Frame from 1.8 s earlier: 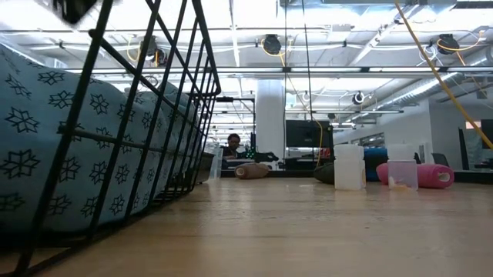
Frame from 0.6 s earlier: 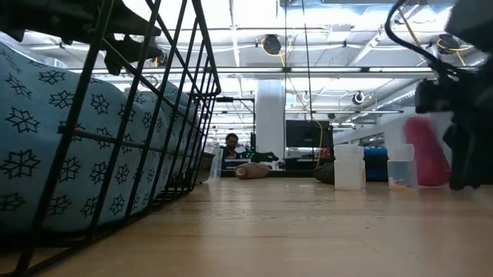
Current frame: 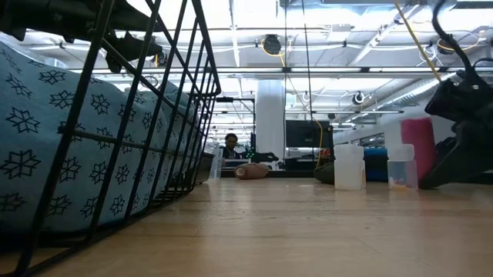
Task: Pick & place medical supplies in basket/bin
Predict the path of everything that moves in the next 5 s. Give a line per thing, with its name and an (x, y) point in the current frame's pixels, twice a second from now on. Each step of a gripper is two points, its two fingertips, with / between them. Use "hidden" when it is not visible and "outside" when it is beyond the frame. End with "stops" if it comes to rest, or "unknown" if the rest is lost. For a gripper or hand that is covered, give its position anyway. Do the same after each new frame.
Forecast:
clear pill bottle with white cap: (402, 167) (398, 167) (394, 167) (391, 167) (389, 167) (387, 167) (383, 159) (345, 103) (303, 69) (281, 79) (278, 79)
white plastic bottle: (352, 167) (352, 167) (352, 167) (352, 167) (347, 167) (341, 167) stops
pink bandage roll: (420, 152) (414, 152) (409, 153) (400, 153) (388, 162) (380, 173) stops
robot's left gripper: (166, 48)/(165, 28) (166, 49)/(164, 29) (166, 49)/(164, 29) (166, 49)/(164, 29) (166, 49)/(164, 30) (166, 49)/(164, 30) (168, 36)/(166, 14) (200, 19)/(199, 1) (252, 38)/(252, 27) (272, 60)/(274, 52) (281, 73)/(282, 67)
robot's right gripper: (439, 213)/(431, 208) (426, 205)/(421, 198) (416, 199)/(408, 193) (405, 200)/(396, 194) (389, 198)/(384, 193) (385, 198)/(381, 194) (380, 189)/(378, 187) (347, 118)/(347, 119) (290, 86)/(294, 87) (269, 104)/(274, 104) (266, 101)/(270, 101)

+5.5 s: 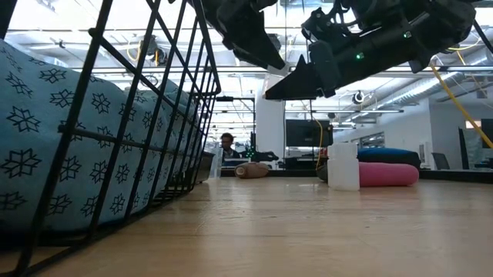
clear pill bottle with white cap: (276, 80) (243, 76) (210, 72) hidden hidden hidden hidden hidden hidden hidden hidden
dark grey bin: (189, 168) (189, 168) (189, 168) (189, 168) (189, 168) (189, 168) (187, 166) (180, 161) (182, 162) (187, 168) (187, 168)
robot's left gripper: (283, 71)/(284, 68) (273, 56)/(274, 52) (216, 67)/(219, 62) (188, 115)/(191, 111) (178, 134)/(183, 131) (175, 143)/(179, 140) (180, 153)/(184, 151) (175, 159)/(186, 155) (176, 158)/(186, 154) (188, 148)/(196, 145) (197, 103)/(203, 97)
robot's right gripper: (266, 102)/(270, 102) (266, 94)/(271, 96) (285, 86)/(288, 89) (289, 88)/(292, 92) (289, 89)/(292, 92) (289, 89)/(292, 92) (289, 89)/(292, 92) (289, 89)/(292, 92) (289, 89)/(292, 92) (289, 89)/(292, 92) (329, 94)/(327, 97)

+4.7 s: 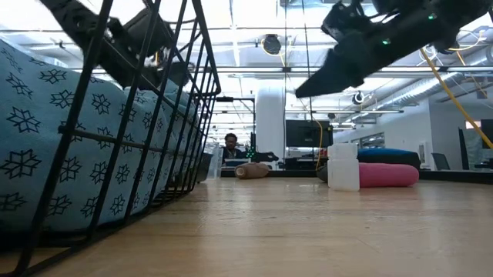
white plastic bottle: (344, 167) (344, 167) (344, 167) (343, 167) (343, 167) (343, 167) (341, 167) (336, 167) (332, 167) (329, 167) (326, 163)
white plastic bottle: (340, 167) (340, 167) (340, 167) (340, 167) (340, 167) (340, 167) (338, 167) (331, 167) (323, 166) (318, 166) (318, 166)
pink bandage roll: (382, 175) (382, 175) (382, 175) (382, 175) (382, 175) (383, 172) (379, 170) (370, 175) (363, 175) (358, 175) (356, 175)
robot's left gripper: (193, 138)/(201, 134) (196, 92)/(203, 85) (197, 94)/(204, 86) (197, 93)/(204, 86) stops
robot's right gripper: (296, 97)/(297, 98) (348, 105)/(341, 112) (355, 150)/(347, 149) (340, 165)/(334, 163) (342, 171)/(335, 169) (374, 202)/(366, 199) (371, 204)/(363, 200) (347, 201)/(342, 196) (335, 192)/(330, 190) (332, 196)/(328, 192) (329, 191)/(326, 188)

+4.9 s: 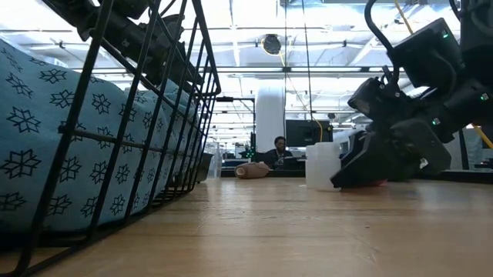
white plastic bottle: (327, 166) (320, 151) (321, 108) (322, 66) (331, 51) (346, 55) (350, 60) (340, 66) (334, 68) (331, 64) (316, 60)
robot's left gripper: (198, 91)/(206, 83) (198, 91)/(206, 83) (199, 91)/(206, 83) (200, 90)/(207, 81) (200, 89)/(207, 80) (200, 89)/(208, 79) (206, 82)/(213, 67) (222, 69)/(226, 52) (260, 60)/(260, 45) (298, 45)/(300, 27) (317, 43)/(321, 24)
robot's right gripper: (330, 193)/(327, 190) (321, 177)/(318, 175) (313, 148)/(310, 148) (313, 78)/(312, 81) (333, 42)/(331, 47) (354, 64)/(352, 72) (352, 65)/(349, 74) (337, 76)/(333, 84) (337, 82)/(333, 89) (334, 76)/(330, 83) (318, 75)/(314, 82)

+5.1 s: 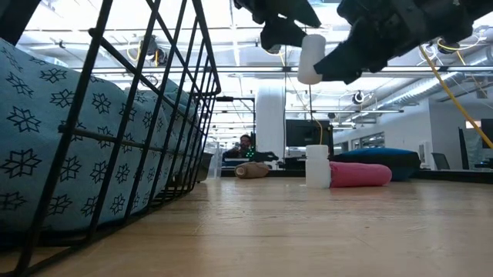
robot's left gripper: (316, 44)/(320, 25) (307, 55)/(309, 36) (313, 65)/(317, 48) (308, 66)/(313, 50) (307, 68)/(311, 54) (306, 68)/(312, 54) (309, 64)/(312, 55) (317, 56)/(320, 45) (316, 57)/(319, 46) (307, 65)/(313, 46) (314, 59)/(320, 36)

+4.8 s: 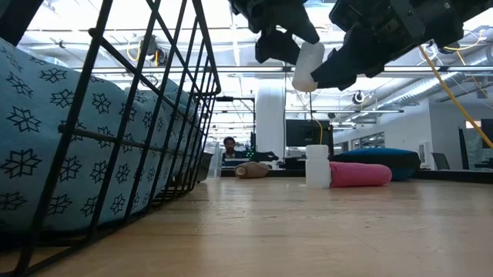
white plastic bottle: (308, 67) (308, 67) (308, 68) (303, 53) (276, 30) (232, 47) (193, 94) hidden hidden hidden hidden
robot's left gripper: (309, 65)/(316, 43) (314, 65)/(320, 46) (314, 66)/(320, 50) (317, 62)/(320, 53) (288, 15)/(290, 6) (228, 40)/(230, 33) (196, 92)/(199, 88) (178, 128)/(182, 125) (173, 146)/(177, 144) (176, 156)/(181, 156) (173, 156)/(184, 154)
robot's right gripper: (311, 84)/(306, 90) (311, 84)/(306, 90) (310, 84)/(305, 90) (310, 84)/(305, 90) (334, 55)/(327, 65) (342, 60)/(335, 69) (334, 60)/(329, 67) (333, 57)/(328, 64) (331, 53)/(327, 61) stops

